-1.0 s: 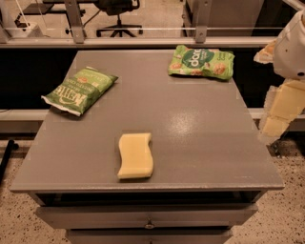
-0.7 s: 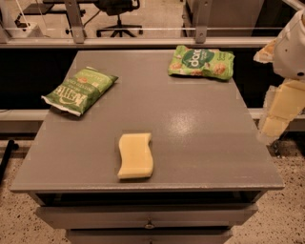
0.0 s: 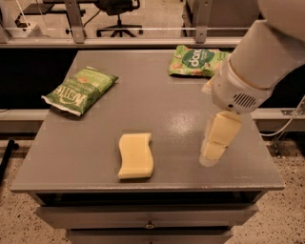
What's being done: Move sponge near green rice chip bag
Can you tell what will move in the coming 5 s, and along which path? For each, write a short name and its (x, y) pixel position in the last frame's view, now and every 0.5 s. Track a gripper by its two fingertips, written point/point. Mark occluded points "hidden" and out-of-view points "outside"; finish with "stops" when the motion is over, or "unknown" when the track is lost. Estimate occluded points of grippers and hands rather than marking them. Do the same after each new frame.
yellow sponge: (136, 156) (136, 156) (136, 156) (133, 153) (132, 152) (140, 140) (157, 117) (165, 113) (192, 99) (205, 89) (210, 87)
robot gripper with yellow fingers: (206, 163)/(203, 90) (173, 179)/(175, 108) (152, 187)/(157, 118) (142, 174)/(146, 132) (138, 169)/(143, 137) (145, 156)/(151, 128) (164, 131)/(169, 107) (172, 126)/(178, 103) (196, 113)/(203, 91) (210, 100)/(215, 83) (214, 96)/(219, 81)

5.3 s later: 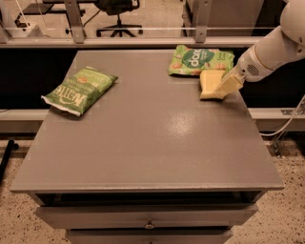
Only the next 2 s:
robot gripper with yellow fingers: (216, 94)/(221, 80) (214, 96)/(226, 73) (213, 97)/(231, 67) (228, 98)/(248, 58) (244, 99)/(265, 48)

